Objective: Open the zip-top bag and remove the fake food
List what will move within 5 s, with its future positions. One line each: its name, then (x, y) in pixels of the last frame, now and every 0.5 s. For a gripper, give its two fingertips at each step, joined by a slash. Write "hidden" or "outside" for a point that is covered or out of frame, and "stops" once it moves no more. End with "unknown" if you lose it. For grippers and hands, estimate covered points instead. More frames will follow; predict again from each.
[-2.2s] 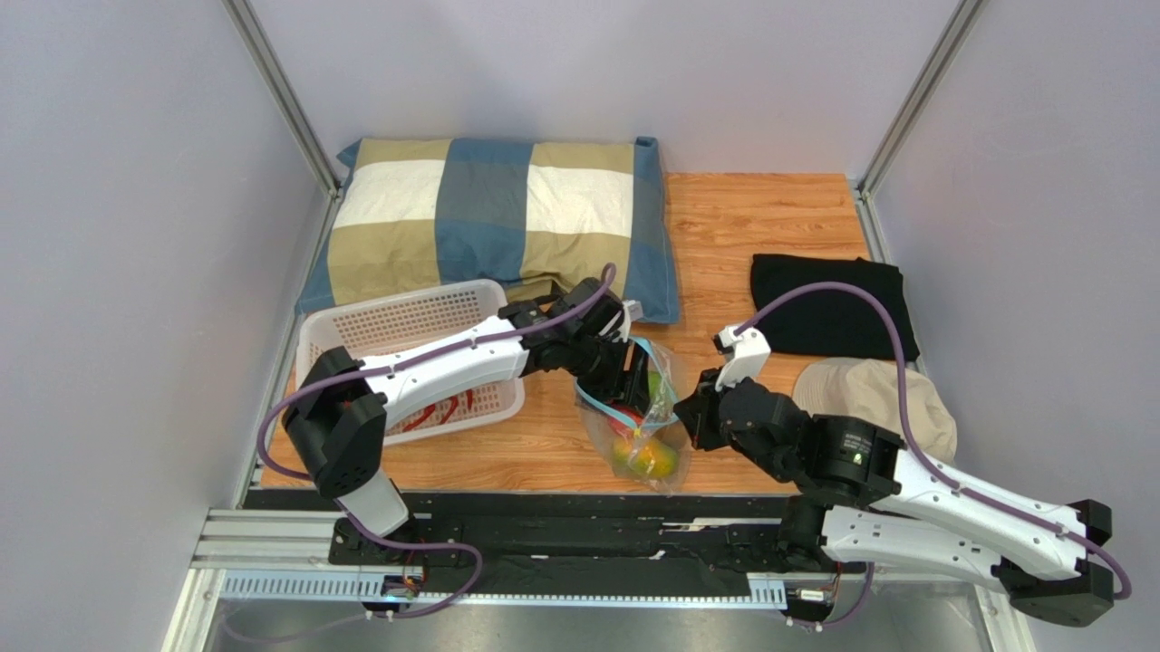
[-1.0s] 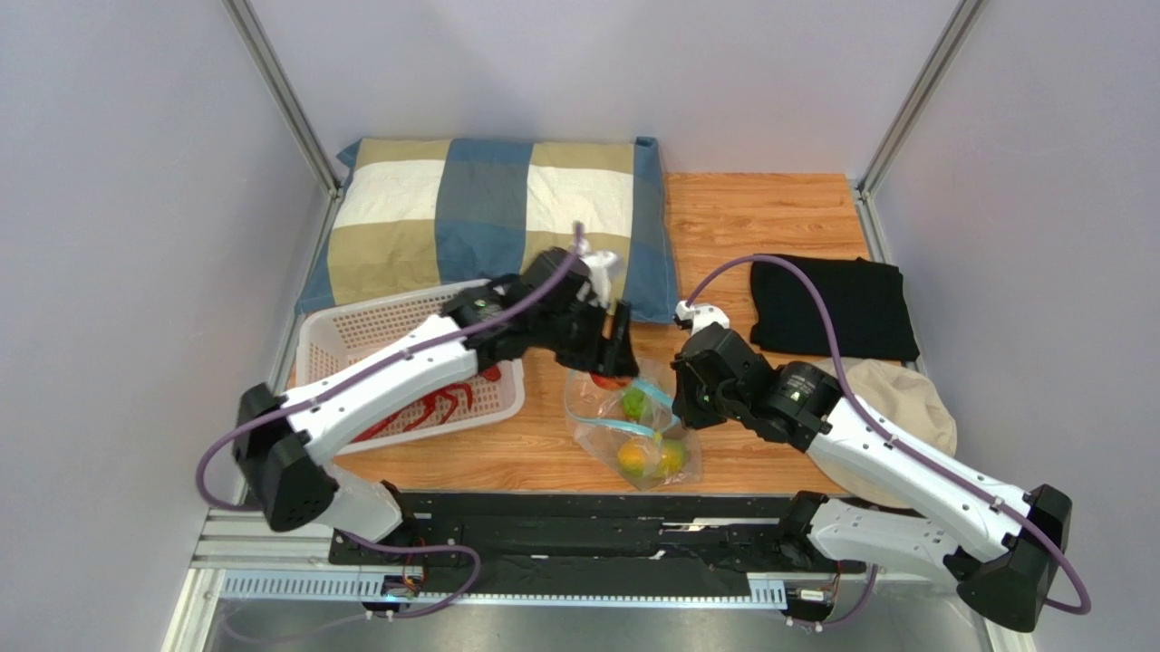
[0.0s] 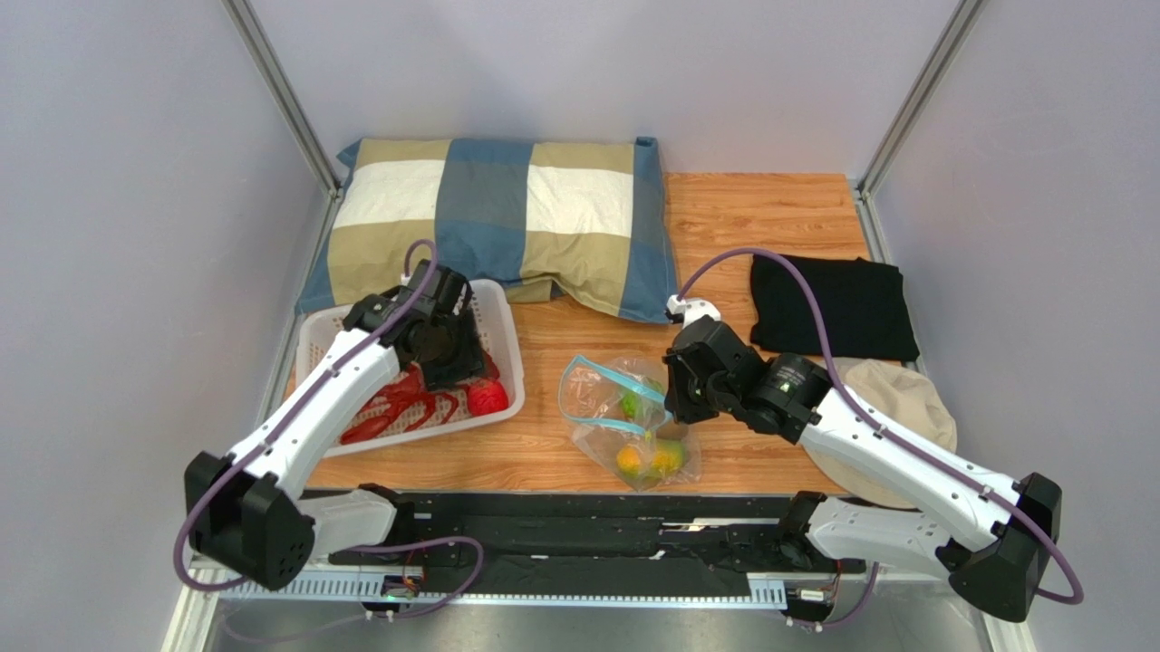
clear zip-top bag with blue seal: (631, 422) (625, 411) (631, 413) (638, 407) (640, 407) stops
yellow-green toy mango: (651, 458) (645, 447) (642, 444) (659, 436) (663, 436) (662, 434) (662, 425) (662, 421) (660, 426) stops
round green toy fruit: (636, 404) (634, 393) (636, 389) (651, 384) (653, 379) (652, 373) (649, 364) stops
brown toy kiwi: (669, 429) (663, 418) (663, 415) (671, 405) (674, 403) (676, 397) (675, 387) stops
robot's left gripper: (461, 386)/(486, 377) (615, 384)/(615, 384) (619, 414)/(631, 413) (617, 436)/(637, 437) (624, 434)/(641, 435) (625, 441)/(643, 441) (635, 435)/(653, 436) (631, 435)/(651, 436) (641, 427)/(662, 429) (641, 438)/(662, 438) (637, 436)/(656, 438)
robot's right gripper: (668, 404)/(668, 403) (651, 383)/(651, 382) (647, 370)/(647, 370) (630, 356)/(631, 356) (686, 369)/(727, 377) (697, 453)/(698, 453) (668, 446)/(668, 447) (696, 397)/(696, 398) (681, 416)/(681, 417) (667, 424)/(667, 424) (673, 425)/(673, 425)

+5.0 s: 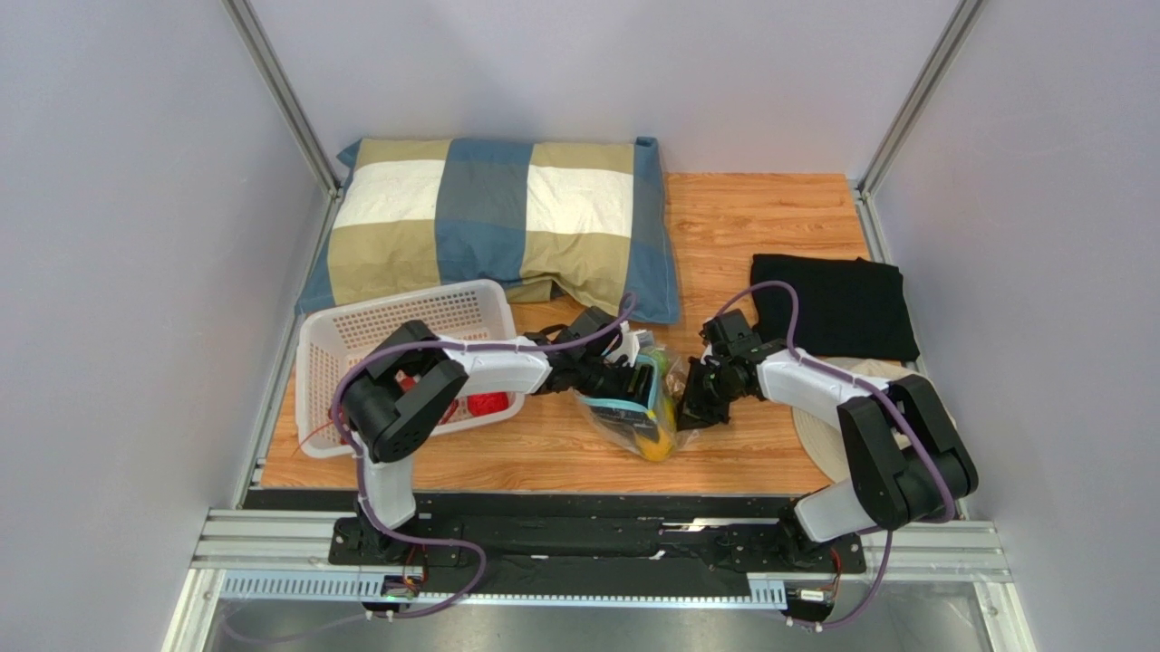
yellow-green toy mango: (656, 429) (658, 423) (655, 422) (648, 423) (643, 426) (631, 421) (603, 412) (507, 398) (449, 379) stops
round green toy fruit: (651, 359) (648, 369) (664, 367) (673, 365) (674, 363) (666, 365) (657, 371) (655, 374) (658, 375) hidden hidden
brown toy kiwi: (674, 382) (677, 386) (683, 389) hidden hidden hidden (687, 386) (690, 389) (694, 391) (693, 394) (688, 401)
robot's left gripper: (639, 437)/(658, 438) (616, 423)/(616, 423) (627, 412)/(646, 416) (645, 402)/(666, 407) (635, 419)/(666, 433) (641, 421)/(658, 428) (598, 405)/(623, 418) (472, 382)/(505, 382) (439, 377)/(470, 365) (477, 368)/(501, 358) (621, 372)/(621, 372)
robot's right gripper: (672, 425)/(672, 425) (684, 421)/(684, 421) (676, 422)/(677, 422) (669, 428)/(669, 428) (667, 426)/(668, 427) (672, 426)/(672, 426) (692, 423)/(692, 423) (702, 422)/(703, 422) (666, 364)/(708, 362) (636, 407)/(676, 384) (644, 395)/(644, 394)

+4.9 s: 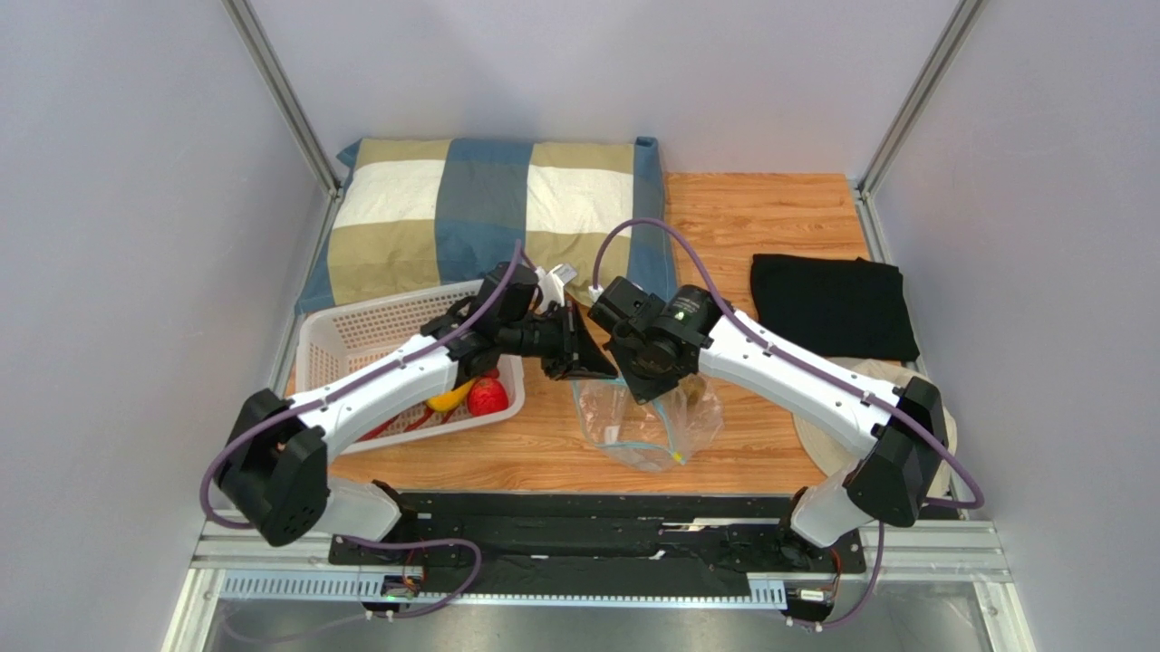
clear zip-top bag with blue seal: (645, 415) (627, 411) (613, 399) (613, 405) (627, 410) stops
round green toy fruit: hidden (625, 391) (620, 386) (632, 390) (656, 393) (662, 395) (661, 396) (654, 402) (643, 407) (636, 404) (625, 397)
brown toy kiwi: (691, 400) (667, 407) (649, 415) (656, 422) (672, 429) (673, 435) (672, 436) (658, 442) (651, 444) stops
robot's left gripper: (617, 374)/(617, 374) (614, 358)/(614, 358) (610, 375)/(610, 375) (595, 387)/(620, 377) (606, 381)/(624, 375) (621, 394)/(624, 393) (625, 416)/(639, 412) (626, 405)/(661, 395) (631, 407)/(663, 400) (623, 408)/(651, 405) (619, 402)/(649, 398)
robot's right gripper: (647, 396)/(647, 395) (633, 387)/(633, 387) (617, 370)/(618, 370) (605, 364)/(606, 364) (603, 366)/(621, 375) (711, 342)/(720, 348) (697, 369)/(704, 372) (672, 395)/(675, 396) (663, 396)/(664, 397) (697, 382)/(726, 395) (673, 394)/(707, 415)

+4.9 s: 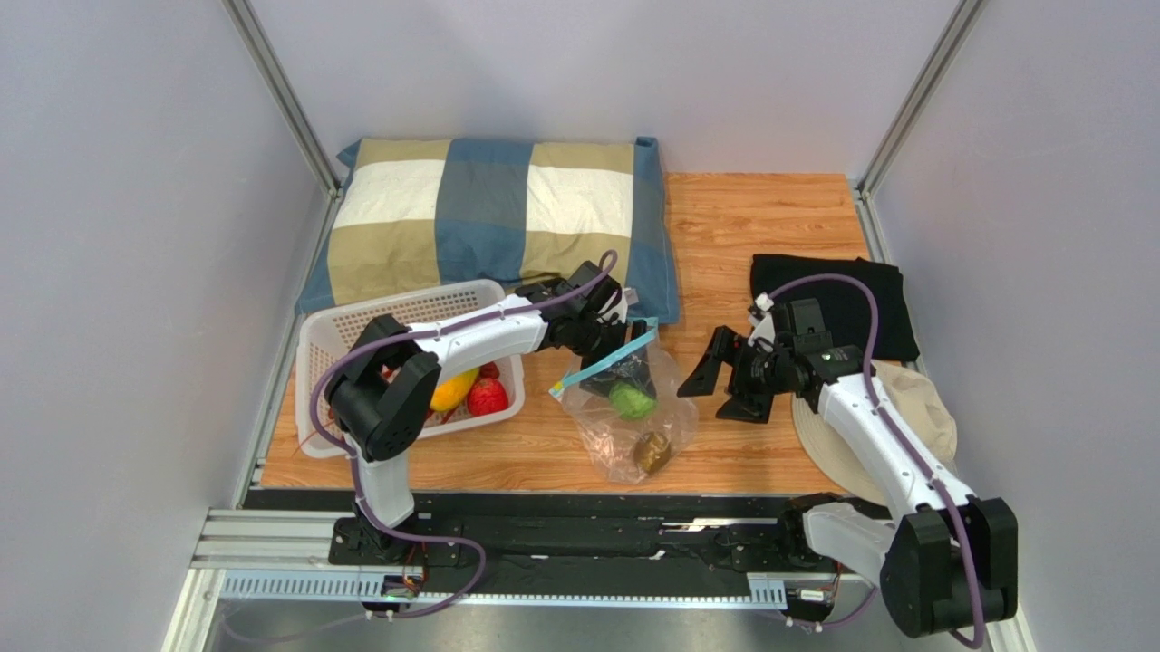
clear zip-top bag with blue seal: (625, 406) (624, 413) (645, 409) (645, 409) (645, 409) (657, 416) (617, 403) (637, 421) (645, 423) (641, 425) (632, 422)
round green toy fruit: (631, 398) (602, 393) (466, 334) (468, 321) (457, 331) hidden hidden (457, 331) stops
brown toy kiwi: (651, 451) (654, 451) (690, 428) (691, 427) (691, 427) (704, 424) (655, 419) (678, 435) (689, 441) (676, 440) (652, 432)
robot's left gripper: (623, 400)/(653, 396) (590, 391)/(623, 390) (450, 330)/(486, 320) (452, 325)/(485, 313) (438, 344)/(479, 329) (564, 371)/(569, 369) (634, 369)/(634, 369) (634, 388)/(634, 388) (634, 404)/(634, 404) (642, 415)/(643, 415) (632, 438)/(664, 430)
robot's right gripper: (679, 392)/(715, 412) (680, 390)/(684, 393) (684, 335)/(713, 344) (644, 348)/(699, 341) (592, 360)/(649, 346) (638, 385)/(643, 383) (628, 362)/(629, 362) (616, 359)/(647, 358) (711, 388)/(735, 401) (703, 435)/(717, 442) (673, 429)/(684, 436)

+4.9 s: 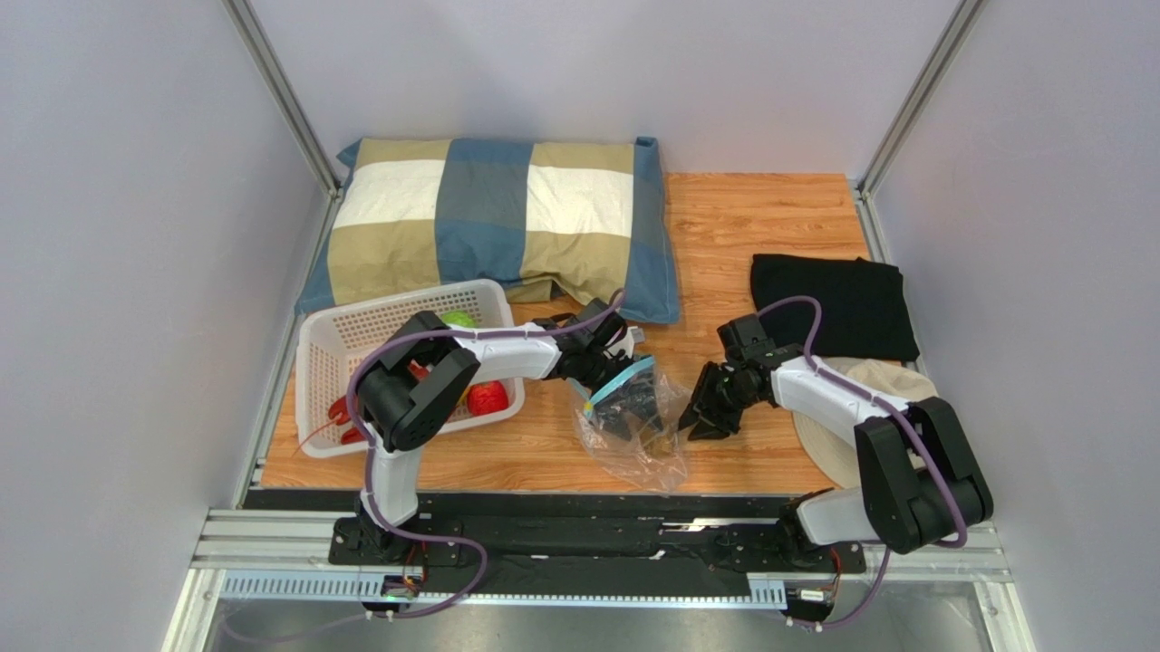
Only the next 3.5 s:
clear zip-top bag with blue seal: (633, 422) (630, 419) (612, 401) (607, 391) (632, 393) stops
brown toy kiwi: (652, 431) (650, 437) (632, 407) (631, 391) (585, 395) (399, 350) (370, 361) (361, 352)
robot's left gripper: (633, 437)/(662, 430) (642, 441)/(659, 437) (625, 401)/(641, 398) (631, 394)/(646, 389) (584, 393)/(602, 392) (387, 346)/(407, 336) (356, 376)/(396, 348) (423, 292)/(472, 277)
robot's right gripper: (675, 428)/(686, 435) (666, 435)/(675, 441) (665, 430)/(705, 447) (632, 434)/(659, 445) (674, 432)/(674, 432) (691, 425)/(708, 430) (695, 391)/(741, 403) (720, 341)/(776, 355)

